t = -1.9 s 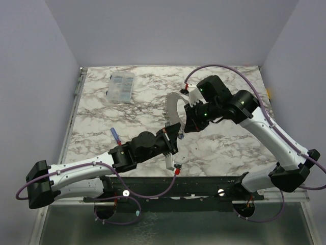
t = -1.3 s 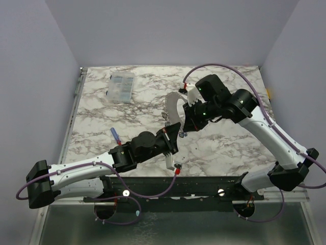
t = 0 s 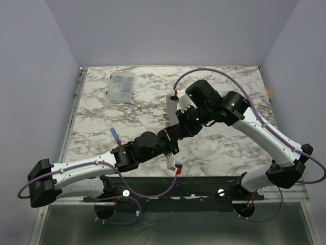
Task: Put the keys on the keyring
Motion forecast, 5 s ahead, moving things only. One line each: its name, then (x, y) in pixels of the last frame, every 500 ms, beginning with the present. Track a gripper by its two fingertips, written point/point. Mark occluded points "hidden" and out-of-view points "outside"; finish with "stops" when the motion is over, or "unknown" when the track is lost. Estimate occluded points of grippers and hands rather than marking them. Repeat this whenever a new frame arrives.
metal keyring plate: (177, 112) (176, 106) (175, 99) (176, 92) (178, 91) stops
blue-headed key: (181, 137) hidden hidden hidden (183, 118) stops
black-headed key: (168, 123) (168, 117) (167, 110) (164, 101) stops
robot's left gripper: (181, 126)/(181, 126) (180, 123)/(180, 124) (182, 110)/(182, 110) (181, 105)/(181, 105) (182, 104)/(182, 105) stops
robot's right gripper: (180, 136)/(180, 136) (177, 137)/(178, 136) (171, 125)/(173, 122) (176, 111)/(184, 105) (183, 113)/(188, 113) (182, 103)/(188, 104) (184, 106)/(189, 108) (182, 105)/(186, 107) (182, 107)/(183, 108) stops

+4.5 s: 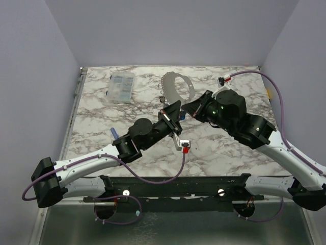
metal keyring plate: (177, 90) (178, 90) (178, 102) (179, 108) (183, 111) (193, 116) (193, 120) (188, 122) (189, 124) (193, 124) (195, 123)
blue-headed key: (182, 116) (183, 116) (184, 117) (185, 119) (190, 116) (191, 115) (191, 116) (194, 119) (197, 122) (197, 119) (199, 118)
black-headed key: (162, 100) (164, 99) hidden hidden (178, 118) (186, 126) (183, 126) (176, 127) (182, 136) hidden (192, 130)
robot's left gripper: (181, 103)/(181, 103) (182, 102)/(182, 103) (182, 106)/(181, 109) (177, 110)/(176, 113) (172, 119)/(172, 124) (177, 124)/(180, 131) (176, 113)/(181, 120) (184, 108)/(192, 122) (189, 106)/(198, 120) (194, 109)/(201, 121) (198, 111)/(202, 118)
robot's right gripper: (183, 107)/(183, 107) (184, 107)/(184, 107) (186, 106)/(186, 106) (187, 106)/(187, 106) (192, 102)/(192, 102) (192, 103)/(192, 103) (195, 101)/(195, 101) (199, 104)/(199, 104) (201, 107)/(201, 107) stops

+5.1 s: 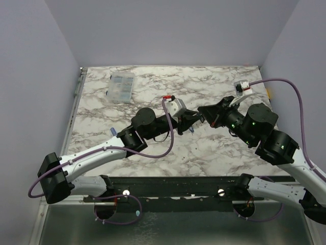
metal keyring plate: (195, 122) (196, 124) (195, 125) (194, 126) (194, 127) (193, 128) (193, 130) (193, 132) (193, 137) (193, 139) (193, 140)
blue-headed key: (200, 118) (199, 118) (198, 118) (197, 118) (199, 121) (197, 122) (195, 123) (195, 127) (193, 134) (192, 137) (192, 138)
black-headed key: (192, 130) (189, 132) (188, 134) (187, 137) (187, 136) (186, 138) (184, 139) (184, 142) (181, 147) (180, 150) (180, 151)
robot's left gripper: (199, 113)/(201, 116) (199, 114)/(200, 115) (197, 112)/(203, 124) (197, 111)/(202, 121) (199, 114)/(199, 114) (198, 115)/(198, 116) (195, 118)/(195, 119) (194, 121)/(195, 122) (191, 127)/(191, 127) (190, 129)/(190, 129) (190, 129)/(190, 130)
robot's right gripper: (200, 107)/(200, 107) (199, 107)/(199, 107) (198, 107)/(198, 107) (198, 107)/(198, 107) (198, 107)/(198, 107) (197, 108)/(197, 108) (193, 109)/(198, 109) (190, 115)/(196, 112) (189, 124)/(194, 116) (187, 130)/(190, 125) (185, 130)/(188, 126)

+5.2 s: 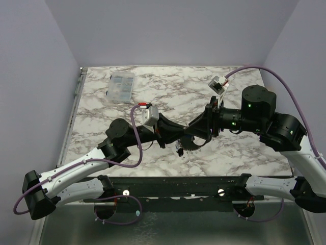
metal keyring plate: (193, 140) (194, 141) (195, 142) (195, 141) (194, 141) (194, 145) (196, 151) (196, 152) (194, 148) (192, 141) (192, 139)
blue-headed key: (192, 138) (192, 138) (192, 138) (192, 137) (192, 138) (193, 143) (193, 145) (192, 148) (193, 145) (192, 139) (192, 138)
black-headed key: (180, 151) (180, 152) (180, 153) (180, 152) (180, 151) (179, 154) (179, 159) (179, 160) (179, 156) (178, 149) (178, 148)
robot's left gripper: (190, 129)/(190, 130) (191, 131)/(191, 131) (191, 131)/(191, 132) (191, 131)/(191, 131) (192, 132)/(192, 132) (193, 138)/(193, 139) (194, 141)/(194, 142) (194, 142)/(194, 143) (194, 139)/(194, 140) (193, 133)/(193, 134) (192, 130)/(192, 130)
robot's right gripper: (185, 130)/(189, 125) (184, 128)/(188, 124) (184, 128)/(184, 128) (188, 123)/(188, 123) (189, 121)/(193, 117) (191, 143)/(195, 124) (187, 145)/(187, 129) (188, 141)/(188, 135) (188, 135)/(189, 130) (188, 126)/(190, 123) (187, 123)/(189, 121)

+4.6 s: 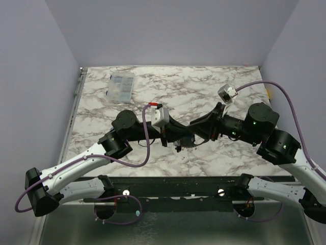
blue-headed key: (192, 138) (192, 138) (192, 137) (192, 137) (194, 135) (195, 132) (193, 132) hidden hidden hidden hidden
robot's left gripper: (193, 131)/(193, 132) (192, 130)/(192, 130) (192, 130)/(192, 131) (192, 131)/(192, 131) (193, 129)/(194, 130) (198, 125)/(198, 125) (193, 126)/(193, 127) (193, 127)/(193, 128) (193, 128)/(193, 129) (192, 131)/(192, 132) (191, 135)/(191, 136)
robot's right gripper: (188, 125)/(190, 122) (187, 123)/(189, 121) (183, 120)/(192, 113) (195, 126)/(204, 105) (189, 140)/(195, 116) (193, 144)/(200, 120) (193, 145)/(199, 122) (188, 136)/(194, 119) (187, 131)/(190, 121) (187, 131)/(188, 127) (186, 137)/(186, 133)

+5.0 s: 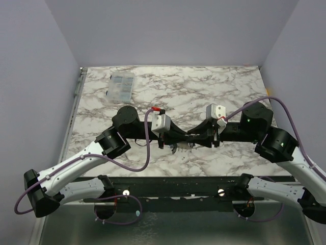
metal keyring plate: (188, 141) (192, 136) (193, 133) (193, 137) (193, 137) (191, 137) (189, 137) (189, 137) (189, 136) (186, 141) (183, 147)
blue-headed key: hidden (192, 136) (189, 131) (182, 132) (181, 130) (180, 128) (178, 127) (179, 126) (180, 126) (183, 135) (182, 141)
robot's left gripper: (191, 136)/(191, 137) (191, 129)/(191, 130) (188, 125)/(188, 126) (181, 128)/(181, 129) (180, 128)/(180, 128) (179, 126)/(179, 126) (180, 125)/(180, 126) (180, 124)/(180, 125) (179, 124)/(179, 124) (182, 128)/(182, 128) (185, 137)/(185, 137)
robot's right gripper: (186, 139)/(186, 134) (187, 146)/(188, 125) (196, 129)/(203, 110) (183, 132)/(187, 116) (179, 134)/(181, 118) (176, 129)/(178, 118) (171, 130)/(172, 120) (172, 133)/(175, 117) (176, 132)/(178, 117) (186, 133)/(188, 116) (185, 138)/(185, 125)

